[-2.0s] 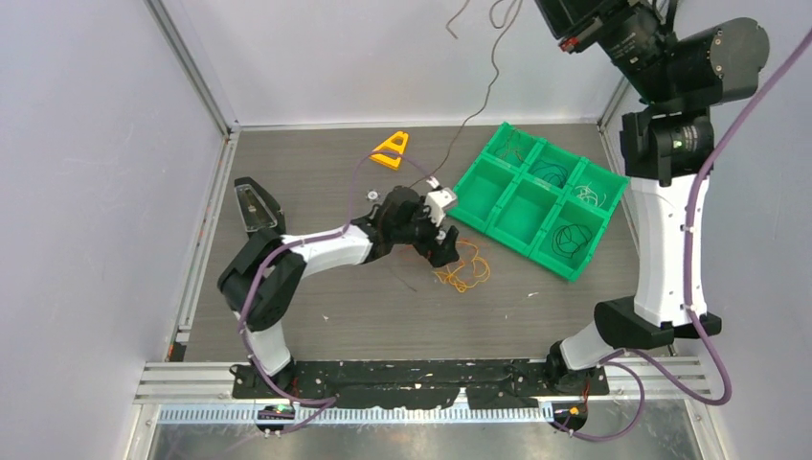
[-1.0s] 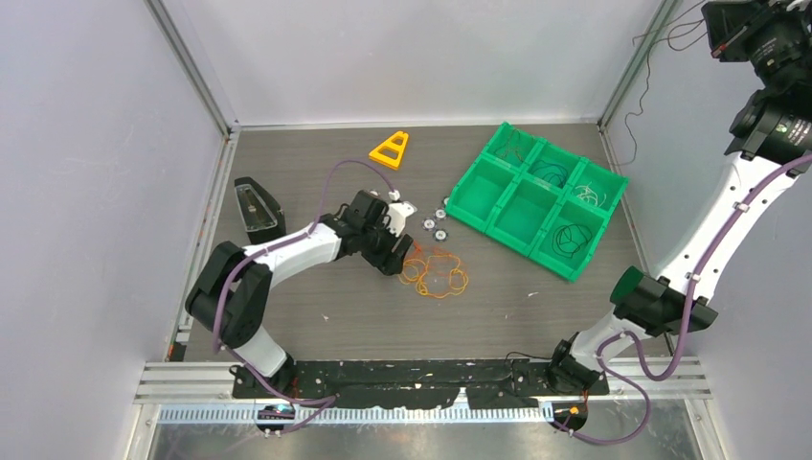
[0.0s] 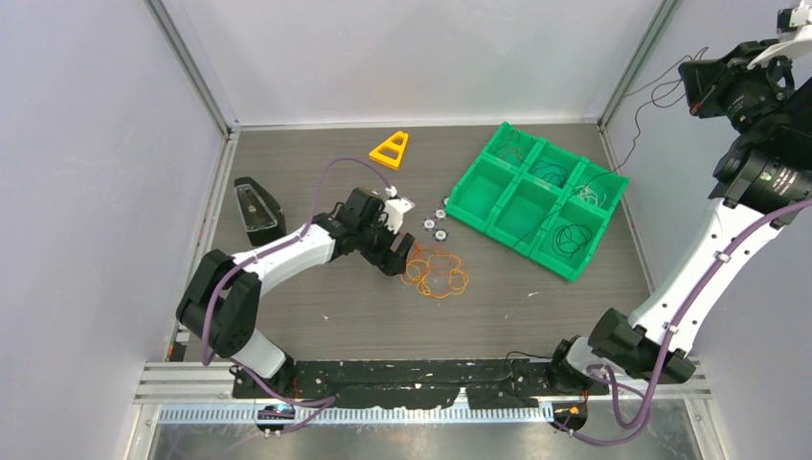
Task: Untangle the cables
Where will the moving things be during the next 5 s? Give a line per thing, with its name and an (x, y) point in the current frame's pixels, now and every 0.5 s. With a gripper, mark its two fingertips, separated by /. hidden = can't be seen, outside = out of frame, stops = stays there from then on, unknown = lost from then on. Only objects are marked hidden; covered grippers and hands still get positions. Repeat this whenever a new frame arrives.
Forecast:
thin dark cable: (628, 152) (628, 162) (634, 124) (629, 164) (632, 168) (630, 164) (583, 229) (578, 234) (567, 239) stops
robot's right gripper: (686, 65)/(688, 65) (687, 86)/(689, 86) (688, 40)/(691, 39) (681, 74)/(683, 73) (686, 80)/(688, 80) (684, 70)/(686, 69) (597, 191)/(598, 191) (571, 209)/(572, 209) (561, 226)/(574, 221) (595, 208)/(622, 200) (594, 238)/(613, 241)

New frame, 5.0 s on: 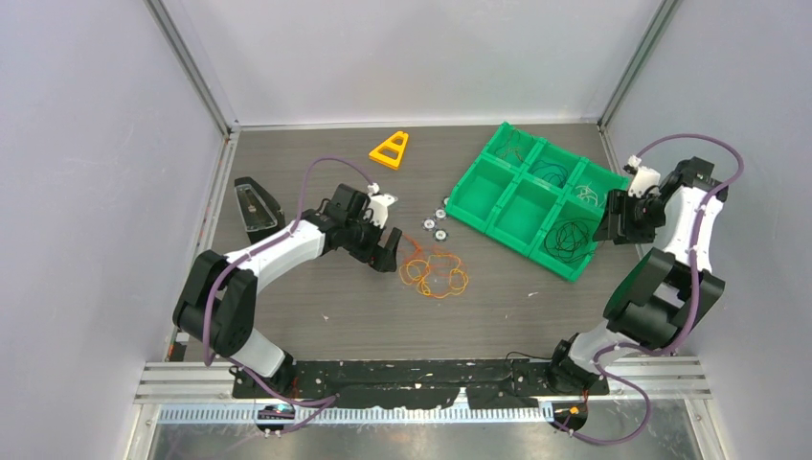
orange cable: (434, 267) (434, 267) (434, 267) (434, 267) (434, 267) (434, 267) (434, 264) (438, 240) (461, 223) (483, 210) (485, 198)
orange cable: (429, 264) (429, 264) (429, 264) (429, 264) (429, 264) (429, 264) (425, 262) (395, 246) (366, 263) (380, 255) (391, 247)
yellow cable: (434, 277) (434, 277) (434, 277) (434, 277) (434, 277) (434, 277) (428, 274) (383, 254) (356, 259) (349, 265) (350, 267)
robot's left gripper: (372, 253)/(395, 267) (372, 253)/(396, 266) (372, 253)/(396, 266) (370, 246)/(394, 260) (387, 242)/(404, 254) (408, 270)/(416, 274) (415, 274)/(417, 275) (337, 239)/(338, 239) (295, 274)/(296, 275) (285, 286)/(287, 286) (303, 236)/(326, 262)
robot's right gripper: (594, 238)/(613, 241) (595, 229)/(596, 229) (561, 243)/(562, 243) (554, 239)/(566, 240) (537, 209)/(564, 200) (457, 240)/(472, 232) (449, 263)/(452, 261) (483, 238)/(484, 238) (509, 214)/(510, 213) (537, 176)/(537, 176) (512, 171)/(513, 170)

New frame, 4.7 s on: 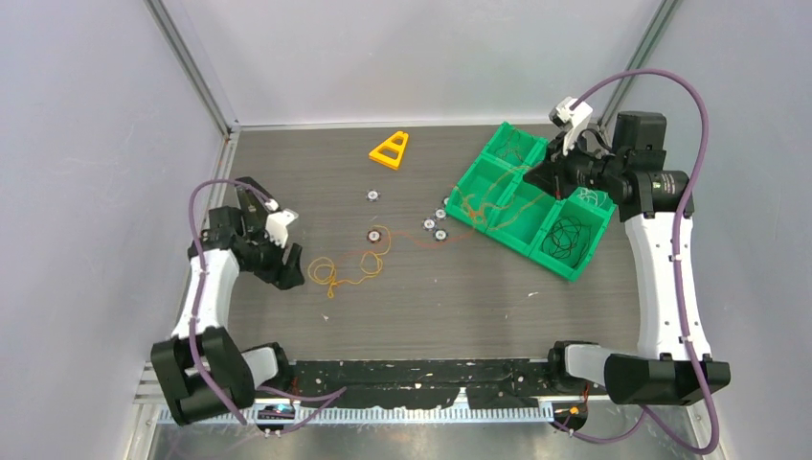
orange cable: (492, 203) (478, 192) (463, 181) (488, 155) (516, 146) (519, 180) (526, 199) (528, 205) stops
orange cable: (396, 243) (386, 250) (377, 258) (370, 269) (376, 279) (381, 287) (382, 287) (382, 287) (382, 287) (382, 287) (379, 276)
robot's left gripper: (286, 268)/(304, 280) (359, 230)/(373, 268) (434, 241)/(437, 251) (368, 270)/(369, 271) (352, 275)/(356, 288) (350, 266)/(359, 286) (352, 258)/(362, 278) (354, 259)/(363, 281) (373, 291)/(371, 310) (342, 250)/(350, 271) (325, 268)/(327, 271)
robot's right gripper: (525, 176)/(526, 176) (494, 169)/(495, 168) (469, 161)/(470, 160) (532, 81)/(533, 81) (533, 105)/(534, 104) (538, 163)/(539, 163) (539, 183)/(540, 183) (514, 191)/(536, 183) (502, 193)/(526, 179) (491, 211)/(512, 200) (460, 226)/(477, 212)

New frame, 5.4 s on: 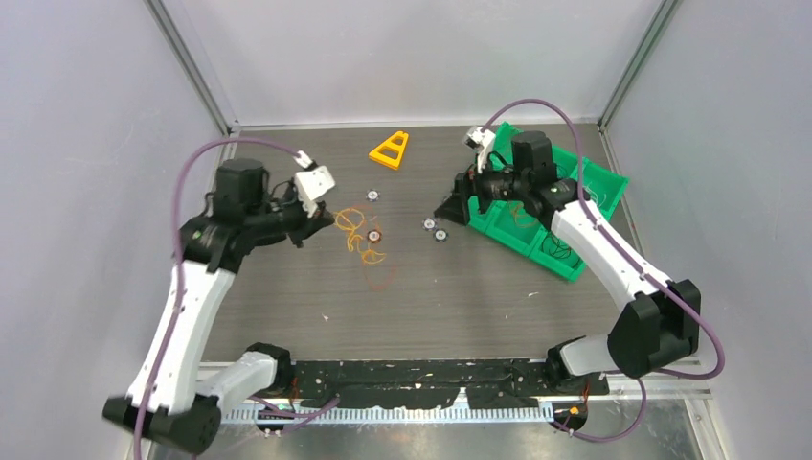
orange cable: (376, 260) (368, 245) (374, 248) (385, 279) (383, 277) (384, 277) (386, 269) (392, 216) (394, 209) (401, 234) (407, 259)
yellow cable: (359, 235) (362, 219) (366, 210) (385, 241) (365, 263) (363, 266) (367, 261) (384, 221) (384, 198) (377, 189) (370, 179)
robot's left gripper: (335, 219)/(336, 220) (352, 202)/(353, 202) (334, 164)/(334, 165) (310, 97)/(310, 98) (323, 140)/(341, 165) (344, 256)/(360, 264) (370, 256)/(388, 255) (392, 228)/(392, 228) (387, 187)/(387, 188) (375, 174)/(376, 175) (327, 97)/(327, 98)
robot's right gripper: (434, 214)/(450, 193) (352, 238)/(354, 196) (368, 250)/(368, 246) (393, 284)/(395, 264) (406, 274)/(408, 259) (421, 270)/(426, 255) (428, 261)/(439, 241) (425, 248)/(439, 220) (393, 226)/(405, 185) (397, 221)/(399, 216) (427, 267)/(427, 266)

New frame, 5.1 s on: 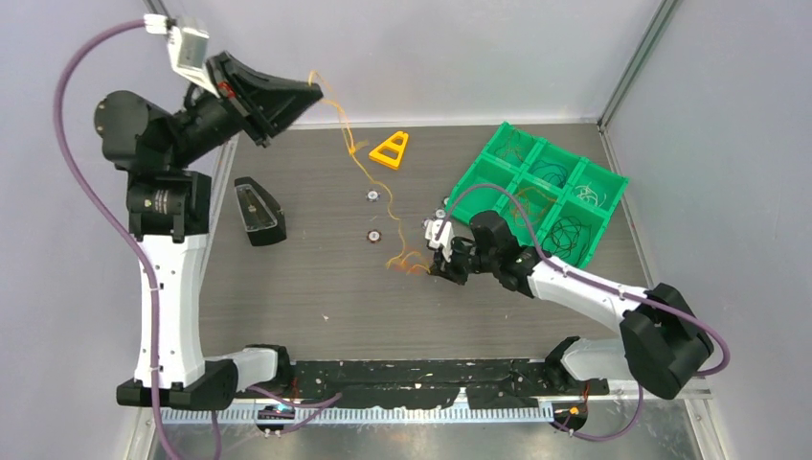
orange cable: (409, 263) (407, 261) (419, 271) (424, 262) (428, 237) (423, 215) (423, 208) (438, 187) (463, 173) (487, 191) (520, 206)
yellow cable: (369, 178) (343, 150) (304, 147) (320, 183) (374, 269) (379, 282) (377, 277) (368, 274) (360, 280) stops
robot's left gripper: (319, 86)/(320, 87) (267, 5)/(268, 6) outside (253, 58)/(254, 59) (312, 241)/(328, 253) (372, 219)/(384, 250) (407, 227)/(412, 231) (378, 255)/(378, 255) (361, 263)/(362, 263) (360, 259)/(361, 259) (362, 255)/(362, 256)
robot's right gripper: (428, 272)/(429, 271) (428, 278)/(428, 277) (447, 298)/(448, 298) (459, 277)/(459, 276) (435, 215)/(436, 214) (415, 196)/(415, 195) (409, 193)/(410, 192) (439, 149)/(440, 148) (457, 134)/(458, 133) (485, 166)/(486, 166) (517, 196)/(518, 196)

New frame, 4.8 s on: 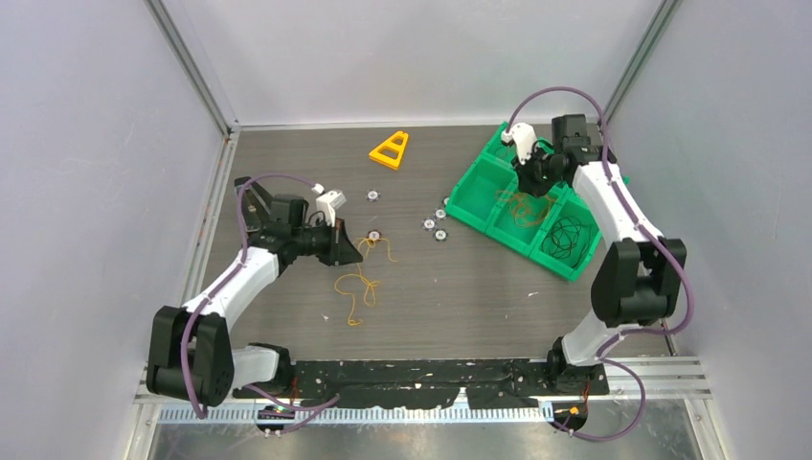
yellow cable: (362, 278) (362, 278) (363, 277) (368, 282) (373, 289) (369, 295) (369, 298) (369, 300) (373, 285) (382, 242) (446, 183)
robot's left gripper: (362, 257)/(362, 257) (361, 256)/(362, 256) (367, 249)/(368, 249) (407, 225)/(408, 226) (342, 278)/(352, 297) (301, 242)/(324, 254) (296, 236)/(320, 243) (295, 239)/(320, 247) (298, 248)/(322, 255) (301, 243)/(323, 249) (317, 227)/(336, 235)
robot's right gripper: (519, 190)/(519, 190) (523, 198)/(523, 198) (510, 196)/(530, 176) (481, 196)/(498, 169) (447, 245)/(457, 215) (389, 294)/(396, 262) (374, 313)/(386, 286) (366, 320)/(378, 294) (368, 315)/(377, 296) (402, 251)/(403, 250) (469, 180)/(469, 179)

